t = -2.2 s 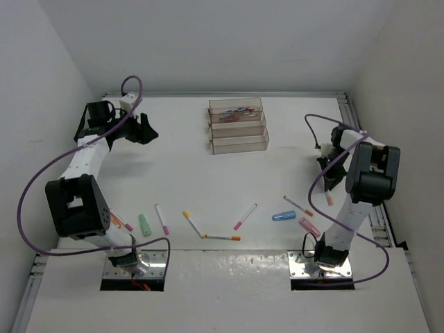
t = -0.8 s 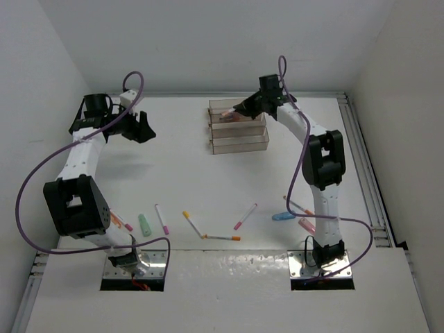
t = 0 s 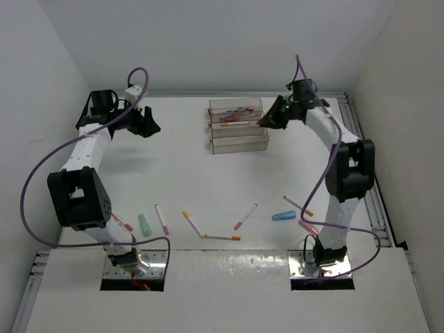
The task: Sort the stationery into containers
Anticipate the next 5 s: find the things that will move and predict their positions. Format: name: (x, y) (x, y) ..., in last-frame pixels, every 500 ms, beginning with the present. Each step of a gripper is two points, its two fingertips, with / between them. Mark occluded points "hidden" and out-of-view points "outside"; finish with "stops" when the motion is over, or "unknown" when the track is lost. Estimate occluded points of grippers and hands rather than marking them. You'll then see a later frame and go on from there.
white marker with orange cap: (298, 206) (298, 206) (298, 206) (298, 206) (283, 177) (265, 108) (245, 101) (244, 111) (233, 127) (228, 135) (228, 135)
robot's left gripper: (149, 122)/(161, 128) (153, 124)/(164, 131) (153, 125)/(165, 132) (153, 129)/(165, 136) (152, 131)/(163, 137) (151, 131)/(163, 137) (146, 133)/(158, 139) (143, 133)/(155, 140) (165, 127)/(175, 137) (223, 167)/(228, 180) (244, 190)/(251, 203)
robot's right gripper: (258, 124)/(259, 125) (297, 202)/(301, 199) (300, 204)/(305, 198) (296, 207)/(299, 203) (294, 198)/(295, 197) (264, 109)/(265, 109) (244, 102)/(245, 103) (243, 112)/(244, 113) (239, 114)/(244, 124) (301, 106)/(309, 110) (319, 150)/(330, 154)

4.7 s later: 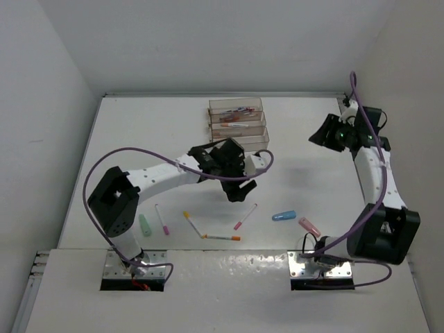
white marker with pink cap: (246, 216) (246, 216) (245, 214) (244, 210) (244, 168) hidden hidden (229, 123) stops
robot's left gripper: (238, 183)/(244, 199) (243, 198)/(251, 210) (244, 209)/(251, 221) (242, 210)/(243, 211) (242, 176)/(242, 178) (234, 113)/(234, 115) (232, 113)/(232, 115) (232, 111)/(233, 118) (208, 177)/(208, 185) (190, 216)/(188, 224) (192, 216)/(188, 223)
robot's right gripper: (311, 138)/(320, 141) (323, 155)/(334, 159) (324, 157)/(336, 161) (322, 157)/(333, 162) (318, 159)/(329, 163) (319, 155)/(329, 159) (318, 153)/(328, 158) (318, 150)/(328, 154) (307, 161)/(317, 164) (302, 171)/(311, 173) (301, 172)/(311, 174)

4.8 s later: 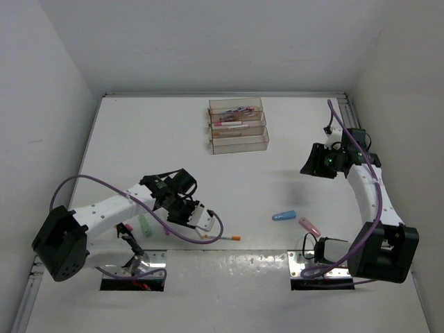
white marker with yellow cap: (193, 225) (193, 225) hidden hidden hidden hidden hidden (229, 130) stops
white marker with orange cap: (222, 237) (222, 237) (226, 237) (226, 237) (226, 237) (226, 237) (226, 237) (226, 237) (226, 237) (226, 237) (228, 230)
robot's left gripper: (190, 216)/(187, 223) (194, 217)/(190, 224) (190, 222)/(188, 224) (224, 143)/(223, 146) (225, 114)/(225, 116) (222, 109)/(223, 111) (224, 110)/(226, 121) (196, 66)/(211, 80) (121, 101)/(144, 107) (105, 113)/(130, 119) (108, 115)/(132, 121)
robot's right gripper: (301, 171)/(311, 173) (302, 172)/(312, 174) (302, 173)/(311, 175) (302, 167)/(312, 169) (307, 153)/(317, 154) (306, 155)/(315, 156) (299, 157)/(308, 155) (255, 171)/(261, 163) (224, 225)/(226, 213) (225, 241)/(227, 231) (226, 235)/(227, 230)

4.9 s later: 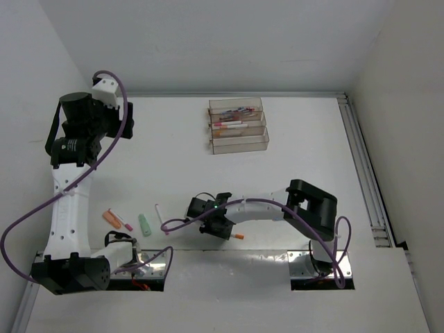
white marker with orange cap: (226, 234) (241, 199) (219, 149) (199, 140) (191, 138) (191, 111) (217, 103) (225, 110) (227, 125) stops
robot's left gripper: (108, 115)/(132, 121) (115, 111)/(138, 118) (155, 126)/(167, 132) (186, 126)/(192, 133) (190, 123)/(194, 126) (194, 102)/(195, 102) (223, 95)/(224, 97) (230, 101)/(231, 103) (233, 107)/(238, 120) (185, 117)/(186, 128) (160, 203)/(154, 213)
robot's right gripper: (226, 235)/(227, 230) (237, 209)/(237, 208) (221, 142)/(221, 142) (197, 138)/(197, 138) (189, 138)/(189, 138) (218, 127)/(225, 126) (287, 130)/(297, 130) (297, 135)/(308, 137) (294, 134)/(305, 136) (271, 146)/(280, 145) (264, 149)/(273, 148)

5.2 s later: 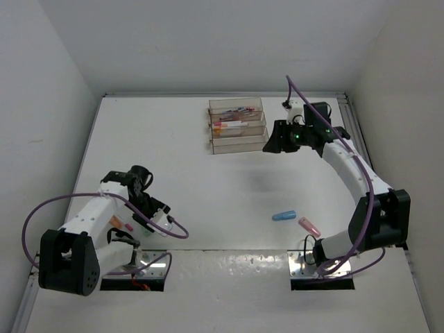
white marker with magenta cap: hidden (162, 219) hidden hidden (226, 106) (227, 106) (227, 105) (226, 104) (230, 106) (238, 100) (241, 111)
robot's left gripper: (161, 215)/(154, 224) (166, 211)/(159, 219) (164, 216)/(162, 218) (214, 145)/(214, 148) (226, 109)/(226, 110) (228, 107)/(229, 107) (229, 106)/(229, 107) (228, 106)/(229, 107) (223, 105)/(227, 112) (181, 93)/(189, 97) (175, 105)/(184, 109)
robot's right gripper: (264, 149)/(272, 148) (265, 151)/(274, 150) (267, 151)/(276, 150) (263, 147)/(272, 145) (242, 104)/(250, 101) (230, 103)/(236, 103) (225, 97)/(227, 96) (225, 96)/(226, 96) (226, 98)/(227, 98) (232, 94)/(233, 93) (233, 115)/(233, 114)

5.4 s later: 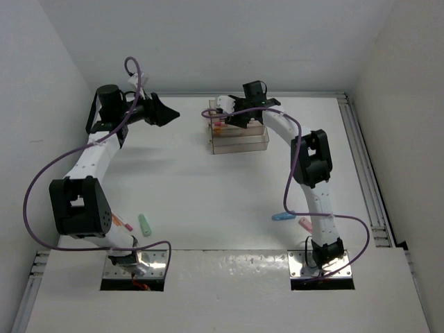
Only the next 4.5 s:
short translucent pink highlighter: (309, 227) (309, 227) (309, 227) (309, 227) (297, 199) (282, 168) (267, 136) (253, 133) (248, 141) (248, 142)
robot's left gripper: (169, 108)/(179, 113) (165, 110)/(175, 120) (182, 120)/(190, 131) (188, 119)/(196, 131) (180, 120)/(189, 132) (170, 120)/(180, 131) (150, 122)/(161, 128) (130, 135)/(142, 141) (130, 171)/(134, 184) (144, 209)/(138, 225)
robot's right gripper: (234, 123)/(236, 109) (259, 131)/(266, 123) (298, 197)/(308, 190) (306, 232)/(315, 222) (303, 228)/(312, 217) (304, 222)/(306, 219) (264, 138)/(266, 134) (248, 130)/(249, 126) (246, 139)/(249, 127) (248, 139)/(255, 128)

